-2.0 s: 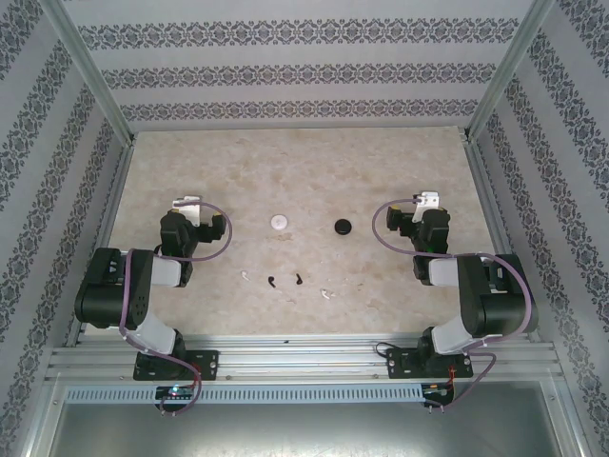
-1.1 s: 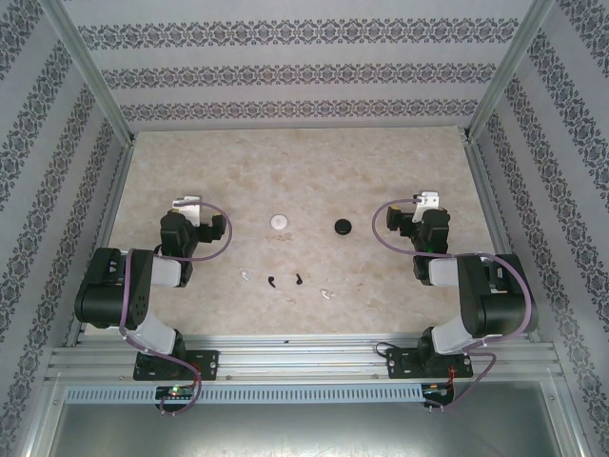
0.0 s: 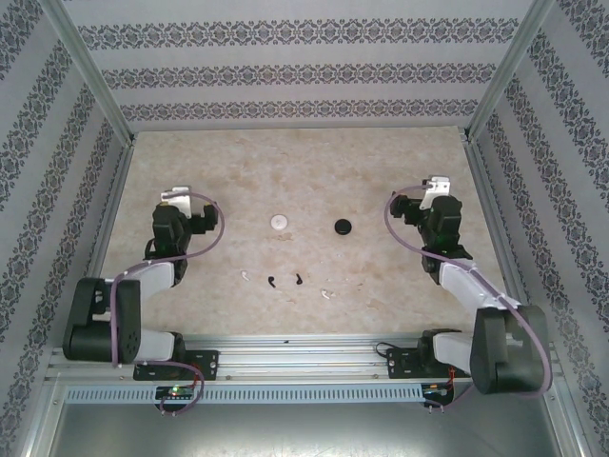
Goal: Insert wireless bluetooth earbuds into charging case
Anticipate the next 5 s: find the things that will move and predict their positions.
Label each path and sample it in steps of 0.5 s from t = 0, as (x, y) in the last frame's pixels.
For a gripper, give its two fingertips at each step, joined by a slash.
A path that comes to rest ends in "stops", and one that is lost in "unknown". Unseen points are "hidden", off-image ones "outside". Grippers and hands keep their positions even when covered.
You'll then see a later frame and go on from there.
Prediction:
black round charging case: (343, 227) (343, 227) (343, 227) (343, 227) (343, 227) (341, 226) (336, 222) (314, 206) (305, 201) (302, 197) (299, 190)
robot's left gripper: (174, 202)/(208, 201) (172, 194)/(205, 186) (229, 225)/(260, 226) (250, 226)/(275, 227) (257, 225)/(280, 226) (261, 228)/(284, 229) (274, 226)/(292, 230) (294, 210)/(309, 221) (297, 199)/(309, 206) (307, 197)/(311, 199) (302, 192)/(305, 194)
robot's right gripper: (399, 191)/(432, 192) (356, 204)/(387, 203) (329, 221)/(358, 222) (326, 221)/(352, 221) (331, 222)/(353, 223) (334, 228)/(349, 229) (329, 226)/(344, 228) (304, 199)/(317, 204) (297, 196)/(310, 203) (295, 193)/(307, 200) (294, 187)/(313, 197)

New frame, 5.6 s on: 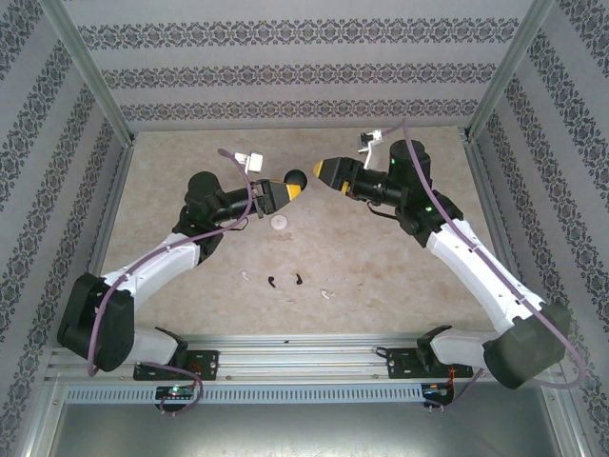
black round charging case: (295, 181) (296, 182) (295, 184) (289, 197) (292, 208) (292, 212) (290, 213) (290, 212) (290, 211) (291, 212) (288, 216)
robot's left gripper: (297, 184)/(299, 185) (298, 186)/(299, 186) (299, 186)/(299, 187) (291, 202)/(291, 203) (282, 199)/(286, 211) (280, 206)/(285, 221) (286, 207)/(288, 215) (289, 211)/(291, 217) (290, 215)/(290, 217) (290, 216)/(290, 218) (285, 221)/(286, 224)
robot's right gripper: (314, 169)/(325, 174) (298, 171)/(304, 175) (295, 177)/(298, 179) (288, 195)/(291, 193) (293, 205)/(296, 203) (293, 206)/(295, 203) (290, 209)/(292, 206) stops

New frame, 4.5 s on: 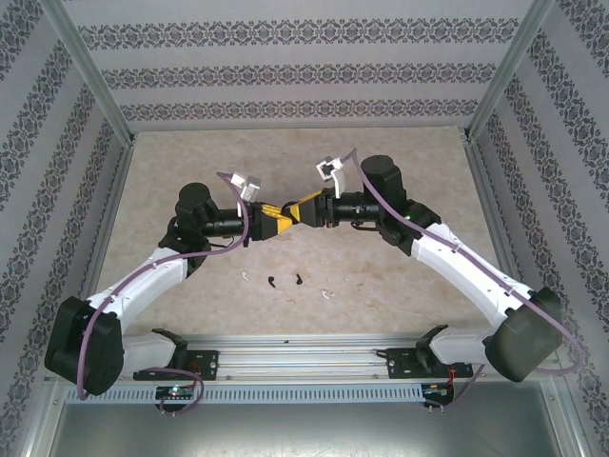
black round charging case: (291, 212) (288, 216) (282, 220) (250, 225) (234, 231) (221, 236) (212, 240) (214, 241) (219, 241) (233, 236) (247, 231)
robot's left gripper: (290, 216)/(290, 218) (285, 221)/(286, 224) (279, 225)/(280, 228) (249, 231)/(252, 233) (221, 243)/(224, 245) (209, 248)/(213, 249) (209, 249)/(213, 250) (210, 249)/(214, 250) (217, 252)/(221, 253) (224, 250)/(228, 252) (244, 239)/(247, 242)
robot's right gripper: (291, 209)/(297, 205) (288, 208)/(295, 205) (287, 205)/(298, 205) (304, 222)/(319, 224) (271, 262)/(283, 261) (262, 276)/(270, 275) (262, 279)/(272, 277) (265, 282)/(275, 279) (267, 282)/(274, 280) (275, 269)/(279, 268) (274, 227)/(278, 226)

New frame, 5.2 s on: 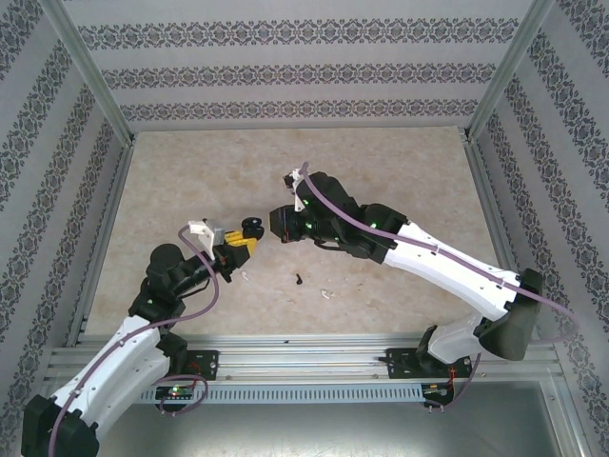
black round charging case: (252, 228) (251, 217) stops
robot's left gripper: (250, 236)/(253, 238) (251, 222)/(254, 225) stops
robot's right gripper: (270, 220)/(274, 219) (253, 207)/(256, 207) (251, 211)/(255, 211) (253, 205)/(257, 205) (253, 205)/(257, 206) (253, 206)/(257, 206) (253, 205)/(257, 205) (253, 205)/(256, 205) (251, 209)/(254, 209) (251, 212)/(256, 212) (248, 213)/(259, 212)

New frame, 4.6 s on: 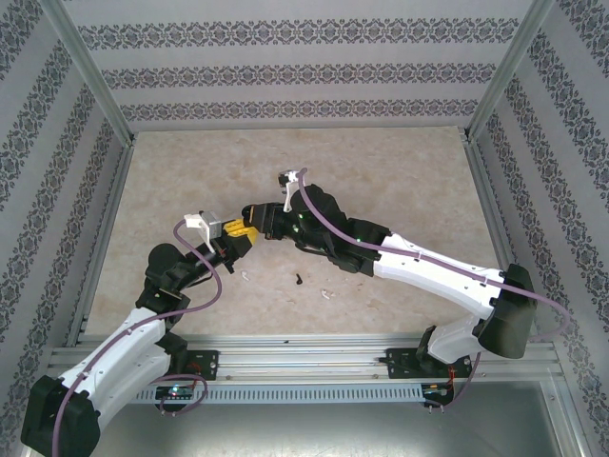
robot's right gripper: (251, 212)/(256, 212) (247, 212)/(259, 211) (256, 204)/(272, 203) (258, 210)/(273, 209) (251, 214)/(266, 213) (249, 215)/(264, 214) (248, 212)/(262, 211) (244, 209)/(260, 208) (242, 209)/(259, 207) (238, 210)/(257, 207) (267, 196)/(287, 194)

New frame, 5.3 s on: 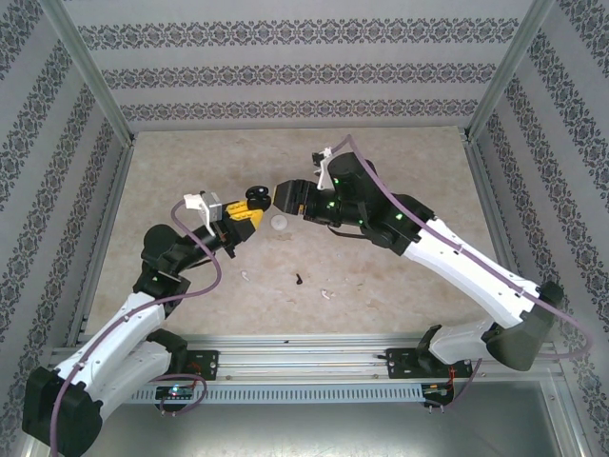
black round charging case: (259, 198) (257, 193) (257, 190) (259, 192) (262, 196) (261, 201) (258, 207) (254, 212) (247, 223) (245, 230) (245, 230)
black earbud: (258, 203) (255, 197) (255, 195) (257, 197) (260, 201) (259, 206) (256, 211) (252, 216) (246, 226) (245, 234) (245, 234)
robot's left gripper: (256, 205)/(259, 208) (258, 199)/(260, 202) (257, 198)/(260, 201) (259, 197)/(262, 202) (262, 197)/(270, 213) (266, 200)/(271, 210) (269, 203)/(271, 208) (263, 211)/(266, 215) (246, 230)/(250, 234) (246, 236)/(249, 241) (247, 237)/(250, 241)
robot's right gripper: (272, 197)/(289, 203) (257, 189)/(269, 199) (260, 190)/(265, 196) (263, 191)/(266, 196) (268, 196)/(271, 199) (270, 199)/(274, 202) (270, 199)/(273, 202) (286, 204)/(297, 210) (301, 258)/(314, 260) (284, 287)/(289, 287) (289, 291)/(293, 290)

